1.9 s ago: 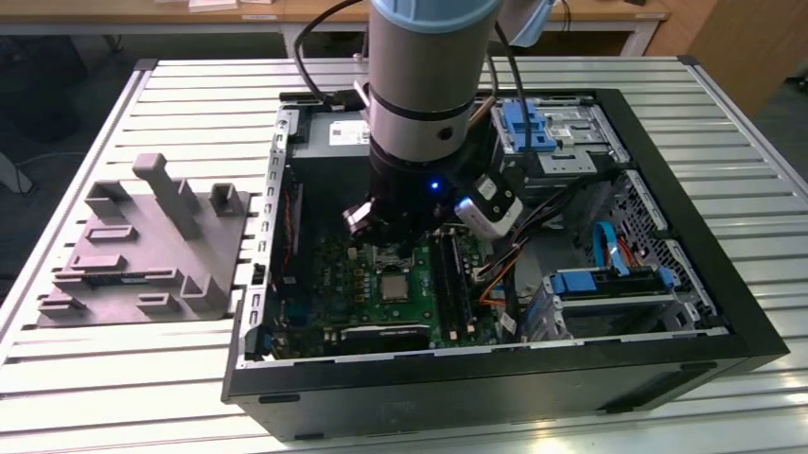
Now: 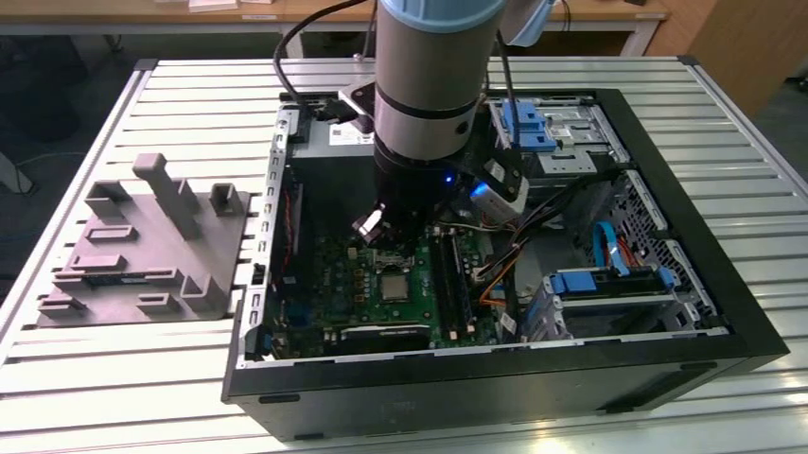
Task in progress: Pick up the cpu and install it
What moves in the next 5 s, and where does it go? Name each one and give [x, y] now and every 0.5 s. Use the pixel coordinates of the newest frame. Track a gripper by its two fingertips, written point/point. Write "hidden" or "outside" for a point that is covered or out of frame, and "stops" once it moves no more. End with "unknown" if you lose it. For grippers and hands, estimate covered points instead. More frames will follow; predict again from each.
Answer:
gripper: [408, 254]/[408, 254] [408, 251]/[407, 251] [413, 243]/[412, 243] [416, 243]/[416, 244] [414, 246]/[414, 247] [419, 244]/[418, 245] [422, 235]/[421, 235] [422, 230]/[421, 231] [423, 228]/[423, 228] stops

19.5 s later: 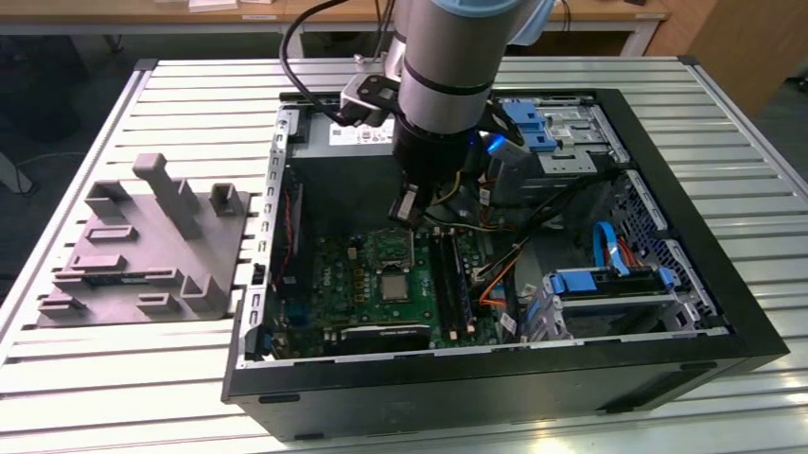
metal CPU socket load plate: [393, 250] [393, 250] [393, 251] [393, 252] [393, 253] [393, 255] [393, 258] [393, 265] [394, 285] stops
gripper: [413, 228]/[413, 228] [413, 229]/[413, 229] [414, 230]/[413, 230] [414, 230]/[413, 231] [414, 231]/[414, 232] [414, 234]/[414, 234] [415, 237]/[414, 237] [415, 241]/[415, 241] [415, 244]/[415, 245] stops

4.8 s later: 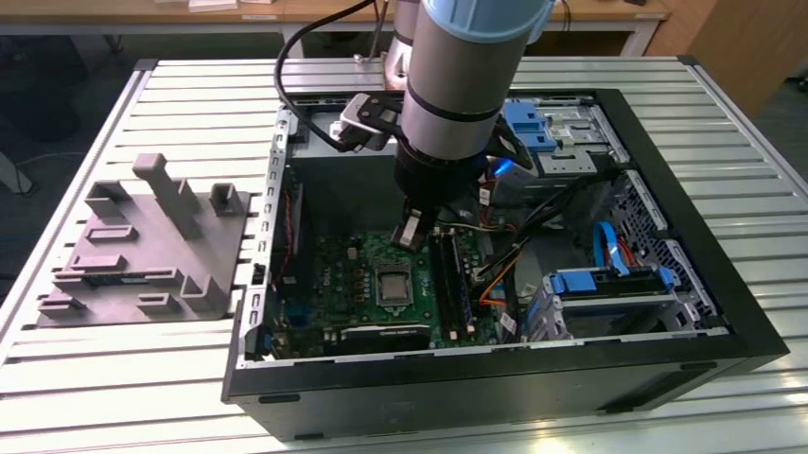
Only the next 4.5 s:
gripper: [416, 249]/[416, 250] [416, 250]/[416, 250] [416, 250]/[416, 250] [416, 249]/[416, 250] [419, 246]/[418, 246] [424, 243]/[424, 243] [429, 240]/[429, 241] [432, 237]/[432, 237] stops

